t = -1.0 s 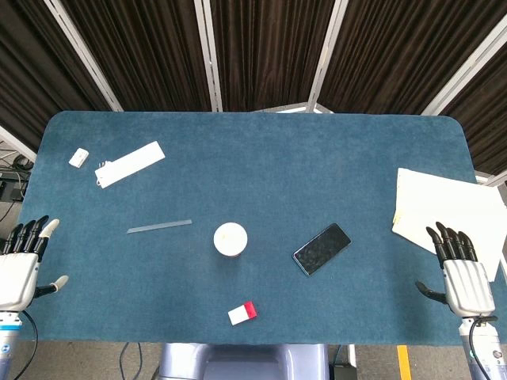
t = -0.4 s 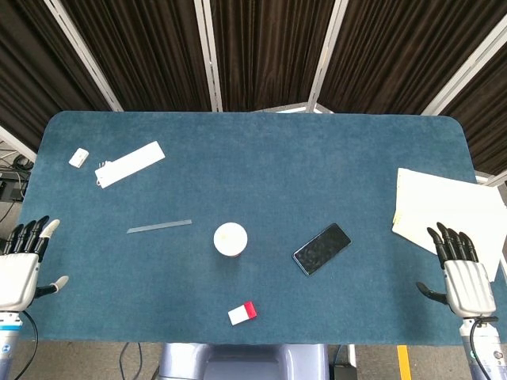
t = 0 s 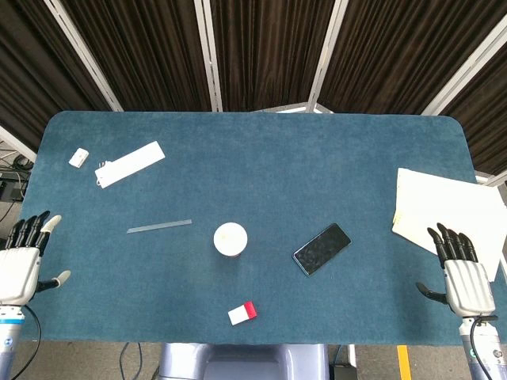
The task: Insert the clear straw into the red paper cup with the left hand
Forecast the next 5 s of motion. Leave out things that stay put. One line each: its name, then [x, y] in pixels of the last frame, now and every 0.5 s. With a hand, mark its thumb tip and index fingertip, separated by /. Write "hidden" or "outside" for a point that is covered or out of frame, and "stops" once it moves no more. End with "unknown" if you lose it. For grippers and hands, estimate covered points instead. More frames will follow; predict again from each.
clear plastic straw: [159, 226] [159, 226] [159, 226] [159, 226] [159, 226] [159, 226] [162, 226] [168, 215] [198, 208] [222, 217] [229, 226]
left robot hand: [69, 272]/[60, 217] [91, 236]/[88, 214] [123, 219]/[124, 209] [151, 224]/[152, 215] [163, 227]/[163, 220] [168, 229]/[169, 221] [171, 228]/[171, 223] [175, 218]/[176, 214] [202, 212]/[205, 206] [224, 219]/[226, 213] [230, 228]/[232, 221]

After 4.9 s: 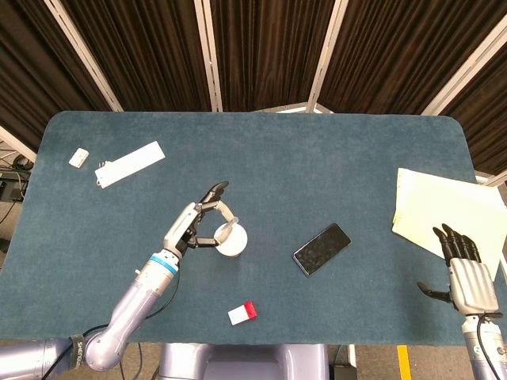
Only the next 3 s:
clear plastic straw: [229, 226] [229, 227] [228, 229] [227, 230] [223, 232] stops
left robot hand: [231, 227]/[232, 221] [230, 230]/[231, 223] [228, 231]/[230, 225] [226, 232]/[228, 226] [221, 233]/[227, 215] [189, 237]/[196, 204] [144, 242]/[151, 196]

